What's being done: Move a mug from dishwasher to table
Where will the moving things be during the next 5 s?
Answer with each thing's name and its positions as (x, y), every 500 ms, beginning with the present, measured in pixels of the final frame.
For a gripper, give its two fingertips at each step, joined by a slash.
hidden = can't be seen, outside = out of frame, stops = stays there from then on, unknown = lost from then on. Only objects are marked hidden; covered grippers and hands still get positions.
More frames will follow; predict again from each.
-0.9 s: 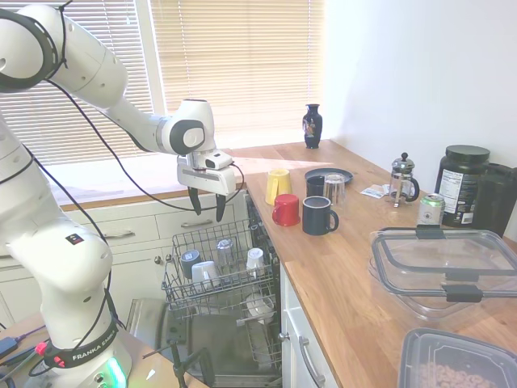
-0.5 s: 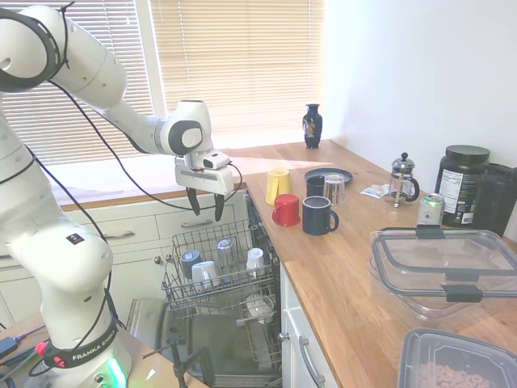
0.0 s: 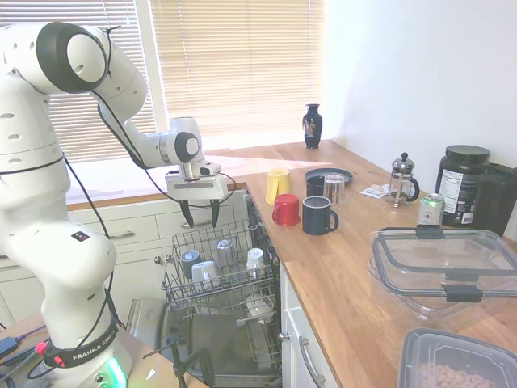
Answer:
white mug: (205, 275) (205, 275) (205, 275) (205, 275) (205, 275) (205, 275) (205, 275) (205, 275) (205, 273) (205, 271) (205, 261)
gripper: (215, 225)/(194, 225) (217, 236)/(194, 239) (221, 246)/(198, 250) (214, 263)/(192, 268) (216, 274)/(194, 279) (216, 283)/(194, 288) (220, 283)/(197, 289) (220, 285)/(198, 291) (215, 286)/(202, 290) (208, 287)/(206, 287) (208, 276)/(205, 276)

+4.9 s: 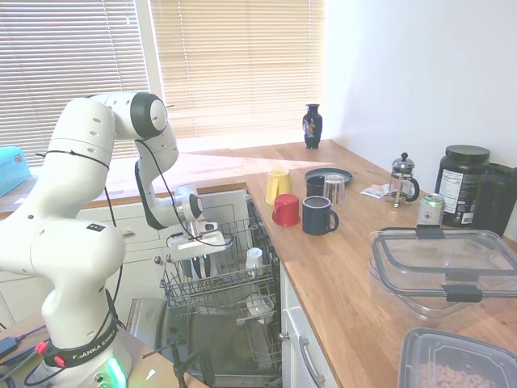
white mug: (204, 265) (206, 246) (208, 234) (221, 209) (223, 188) (235, 167) (248, 165) (255, 173) (258, 177) (259, 179) (261, 180)
gripper: (208, 280)/(206, 280) (205, 250)/(203, 251) (206, 239)/(203, 240) (215, 217)/(213, 217) (217, 197)/(215, 198) (228, 173)/(226, 173) (241, 174)/(239, 174) (249, 182)/(247, 182) (251, 187)/(249, 188) (258, 193)/(256, 193) (260, 192)/(258, 192)

